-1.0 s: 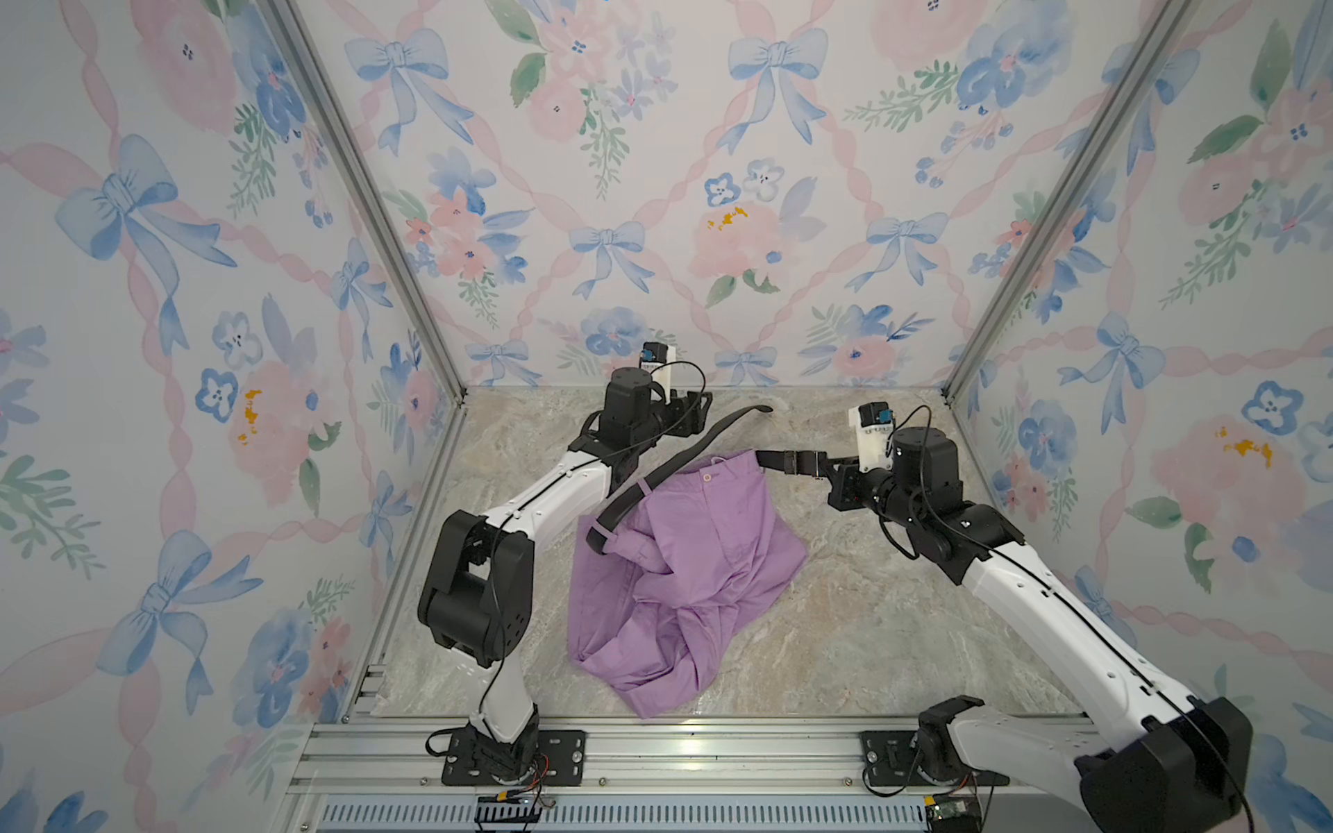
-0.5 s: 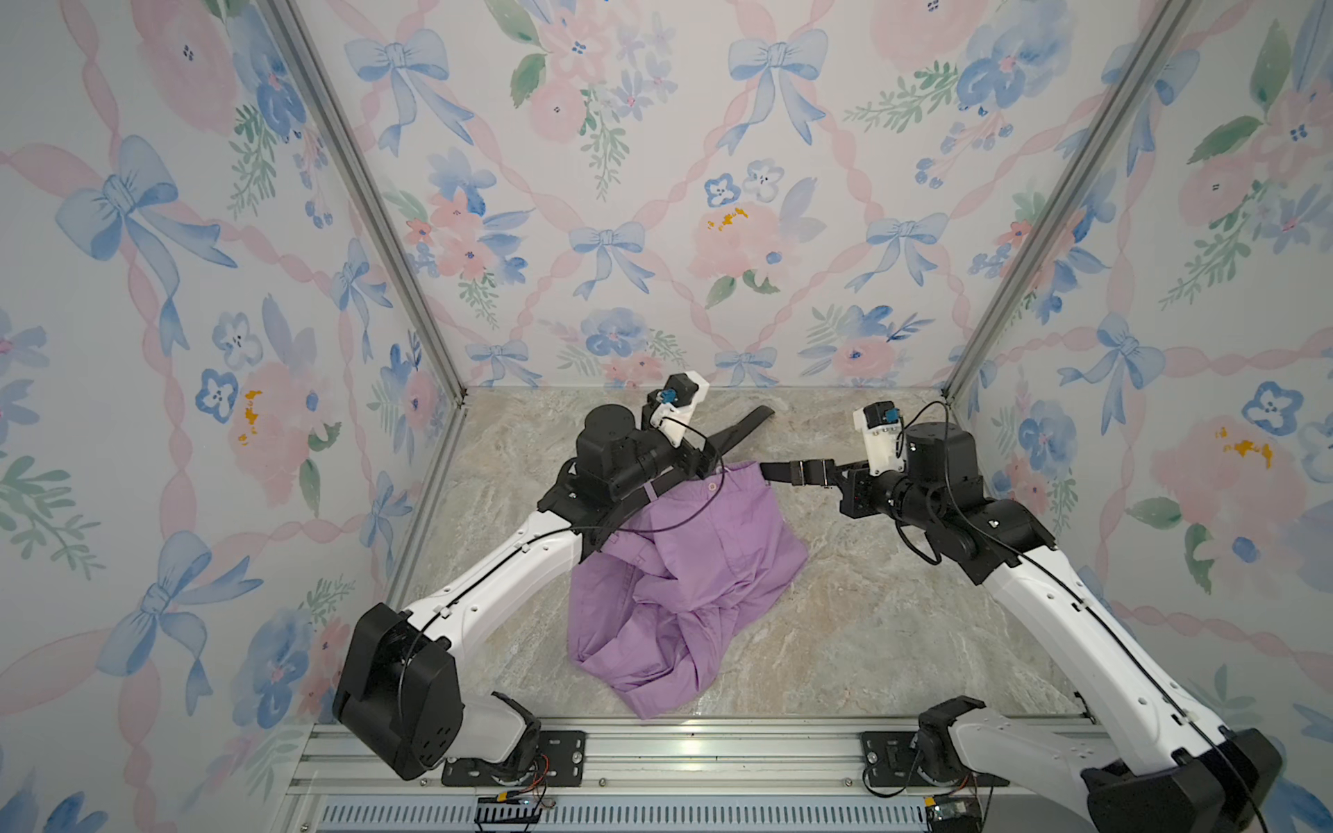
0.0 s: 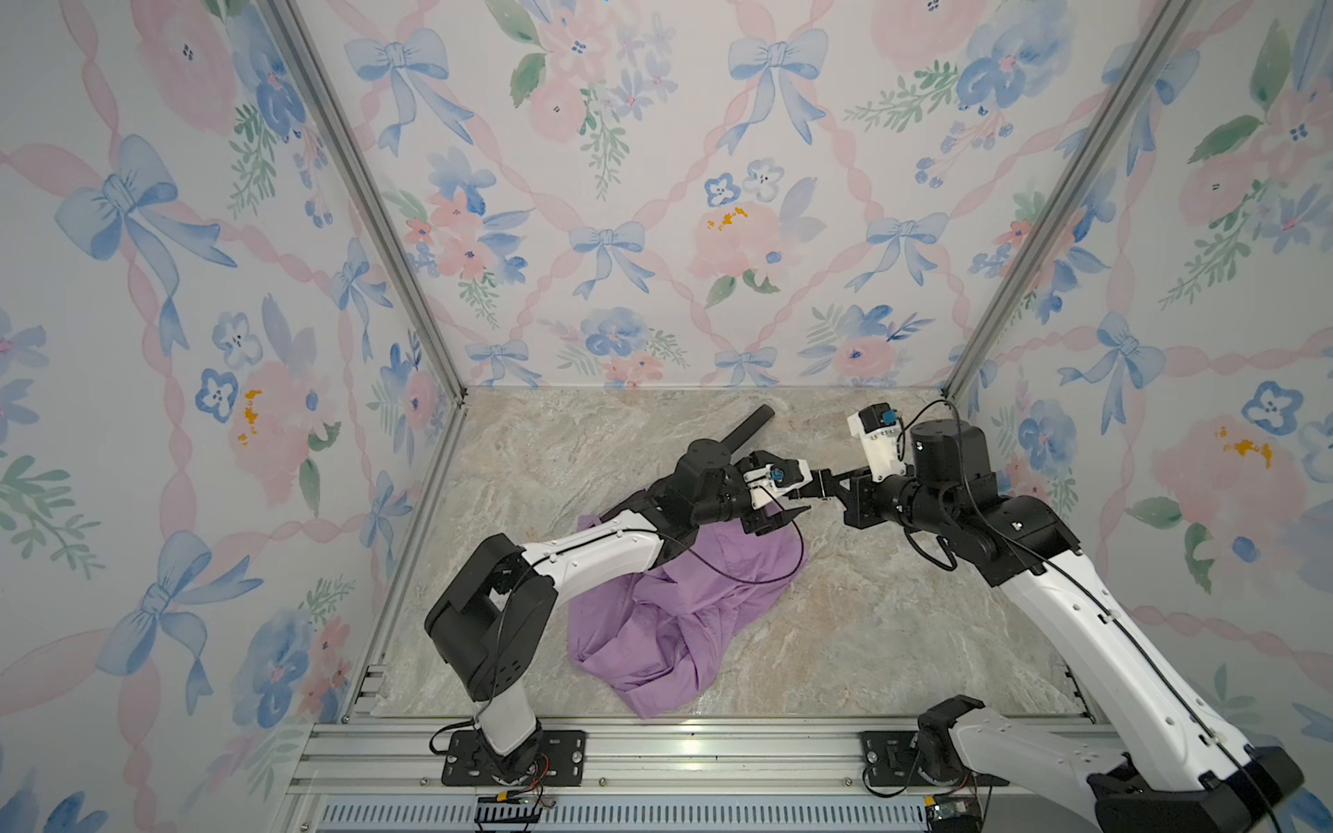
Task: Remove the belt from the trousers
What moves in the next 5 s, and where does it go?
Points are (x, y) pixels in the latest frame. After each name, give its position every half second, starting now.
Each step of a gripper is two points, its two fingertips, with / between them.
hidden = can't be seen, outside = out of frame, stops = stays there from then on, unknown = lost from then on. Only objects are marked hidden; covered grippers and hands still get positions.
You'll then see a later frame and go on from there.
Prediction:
black belt: (698, 460) (723, 451) (752, 439) (753, 411) (758, 400) (770, 433) (736, 437) (722, 414) (706, 430) (701, 449) (723, 484)
purple trousers: (683, 577) (690, 577) (699, 575) (710, 569) (733, 555) (760, 540) (755, 544) (759, 546) (764, 540) (770, 537) (778, 541)
robot's left gripper: (794, 466)/(807, 508) (829, 435)/(838, 458) (832, 405)/(843, 427) (732, 290)/(749, 308) (668, 405)/(694, 427) (663, 407)/(696, 442) (759, 405)/(774, 423) (749, 414)/(751, 417) (683, 461)/(686, 464) (666, 448)/(696, 489) (694, 379)/(725, 421)
robot's right gripper: (827, 482)/(829, 481) (850, 515)/(894, 512) (769, 473)/(802, 469) (760, 439)/(785, 442) (805, 394)/(810, 395) (812, 365)/(818, 365) (766, 402)/(772, 400) (792, 398)/(824, 394) (812, 401)/(820, 400) (809, 390)/(817, 388) (865, 397)/(873, 396)

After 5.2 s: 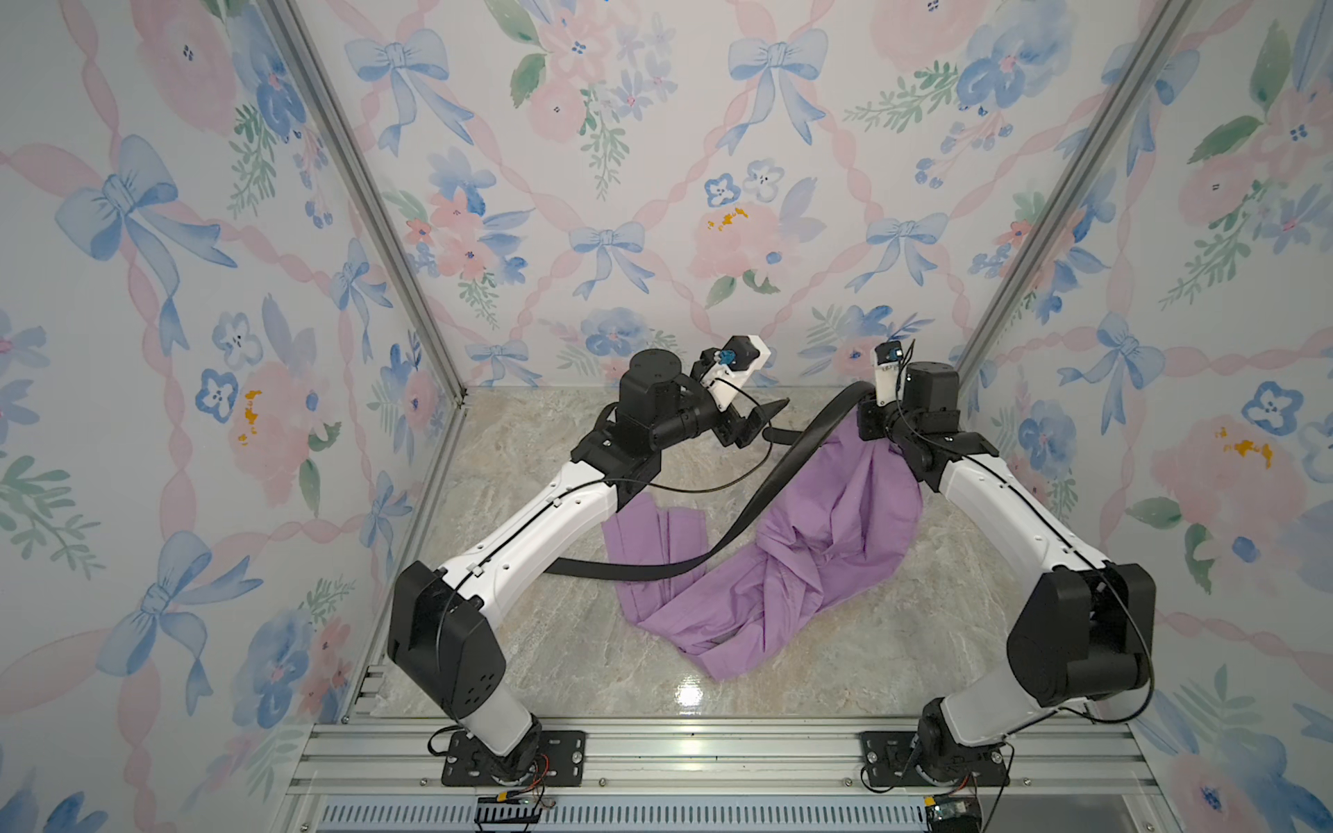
black belt: (742, 510) (716, 523) (698, 493) (703, 412) (679, 419) (644, 499) (613, 521) (581, 535) (568, 556) stops
robot's left gripper: (754, 361)/(785, 402) (791, 408)/(816, 432) (799, 417)/(802, 419) (780, 304)/(783, 307) (746, 267)/(750, 271) (656, 398)/(660, 398) (571, 461)/(626, 453) (519, 478)/(578, 472) (512, 504)/(565, 498) stops
robot's right gripper: (861, 398)/(870, 397) (819, 405)/(827, 400) (816, 405)/(836, 396) (807, 436)/(843, 425) (803, 438)/(840, 429) (835, 412)/(885, 408) (908, 496)/(965, 513) (911, 527)/(965, 548) (875, 512)/(926, 522) (855, 493)/(907, 495) (852, 498)/(904, 498)

